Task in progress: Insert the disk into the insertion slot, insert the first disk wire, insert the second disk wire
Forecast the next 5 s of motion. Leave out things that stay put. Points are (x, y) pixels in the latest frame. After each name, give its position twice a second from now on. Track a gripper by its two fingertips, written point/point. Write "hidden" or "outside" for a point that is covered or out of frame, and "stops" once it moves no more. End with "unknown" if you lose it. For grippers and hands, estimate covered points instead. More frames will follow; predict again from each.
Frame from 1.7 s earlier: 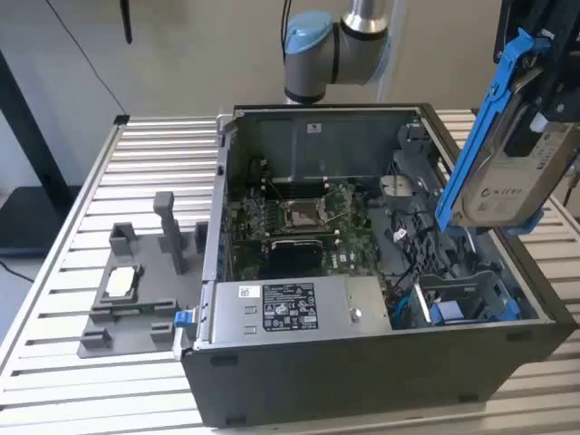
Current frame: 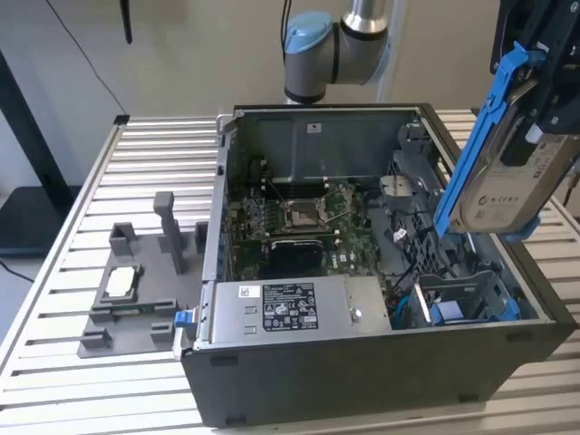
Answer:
hard disk in blue caddy: (515, 155) (512, 161) (510, 167) (507, 173) (505, 179) (503, 185) (501, 192) (499, 198) (498, 204) (496, 211) (494, 218)
black two-finger gripper: (513, 161)/(506, 151) (510, 168)/(503, 157) (508, 174)/(501, 164) (505, 180)/(498, 170) (503, 187)/(496, 176) (501, 193)/(494, 182) (500, 199)/(493, 188) (498, 205)/(491, 194) (497, 211)/(490, 200) (495, 217)/(488, 206) (493, 225)/(486, 214)

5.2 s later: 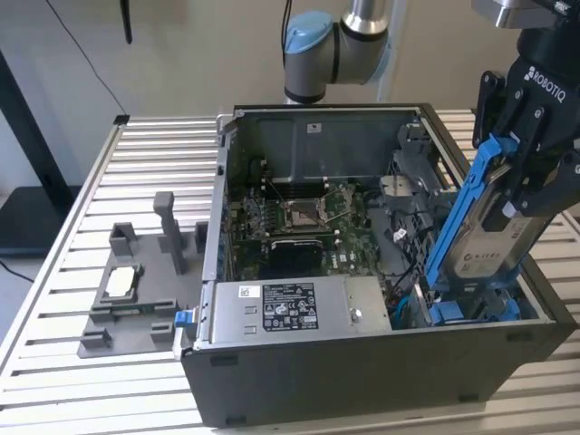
hard disk in blue caddy: (493, 221) (492, 226) (491, 230) (489, 234) (487, 237) (485, 240) (483, 242) (481, 245) (478, 251) (475, 256) (474, 259)
black two-finger gripper: (492, 227)/(485, 217) (491, 233)/(484, 222) (490, 237)/(483, 226) (488, 240)/(481, 229) (486, 243)/(479, 232) (484, 246)/(477, 235) (481, 248)/(475, 237) (479, 251)/(473, 240) (476, 256)/(470, 245) (473, 260)/(467, 249) (472, 263)/(466, 252)

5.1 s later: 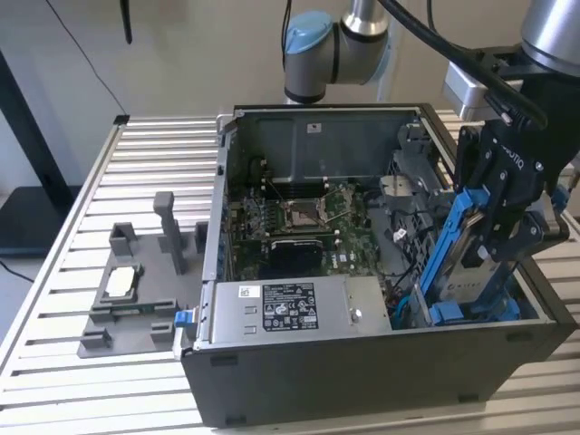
hard disk in blue caddy: (474, 259) (473, 264) (471, 274) (471, 274) (470, 272) (468, 270) (462, 290) (451, 325) stops
black two-finger gripper: (471, 264)/(466, 253) (473, 267)/(463, 248) (478, 274)/(458, 236) (476, 271)/(460, 240) (471, 266)/(466, 253) (469, 263)/(464, 251) (469, 264)/(460, 245) (471, 267)/(456, 236) (475, 254)/(460, 225) (479, 240)/(465, 215) (481, 238)/(466, 213)

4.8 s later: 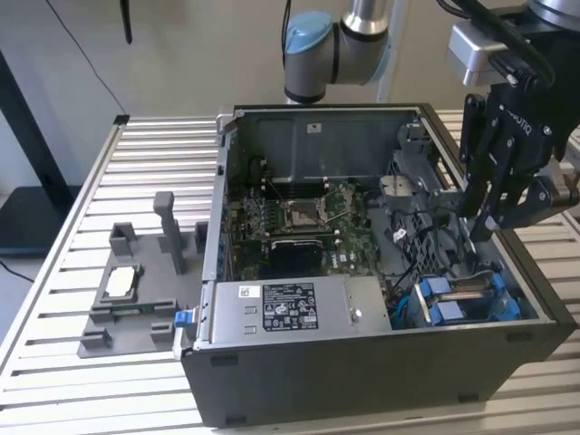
black two-finger gripper: (479, 239)/(465, 214) (483, 237)/(468, 213) (486, 236)/(472, 212) (489, 235)/(475, 211) (490, 233)/(477, 209) (492, 232)/(479, 208) (493, 232)/(480, 208) (491, 232)/(478, 209) (489, 232)/(477, 209) (485, 228)/(479, 217) (483, 228)/(480, 221)

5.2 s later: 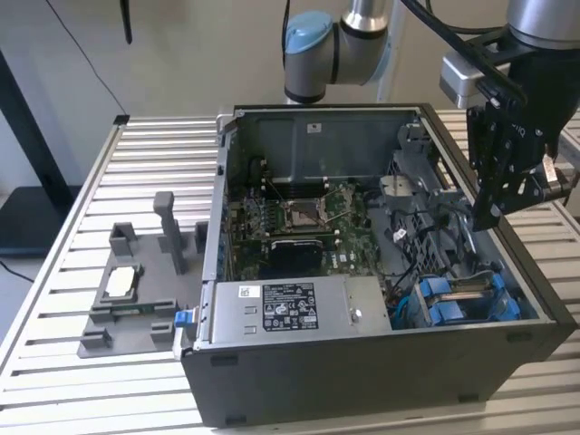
black two-finger gripper: (482, 227)/(480, 223) (482, 227)/(480, 223) (482, 230)/(480, 225) (481, 236)/(479, 232) (481, 242)/(479, 238) (480, 248)/(478, 244) (479, 255)/(478, 250) (478, 263)/(477, 258) (478, 270)/(477, 266) (479, 275)/(477, 271) (479, 278)/(477, 274)

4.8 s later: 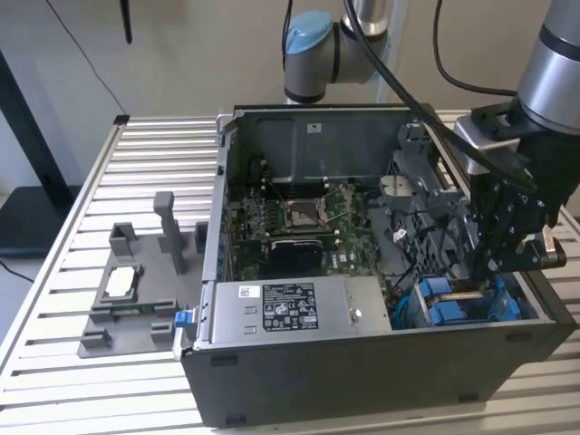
black two-finger gripper: (479, 278)/(478, 274) (479, 279)/(477, 274) (478, 280)/(477, 275) (478, 280)/(476, 276) (478, 281)/(476, 276) (477, 282)/(475, 278) (477, 283)/(475, 279) (477, 285)/(474, 279) (480, 284)/(476, 274) (490, 271)/(483, 255) (496, 260)/(487, 243)

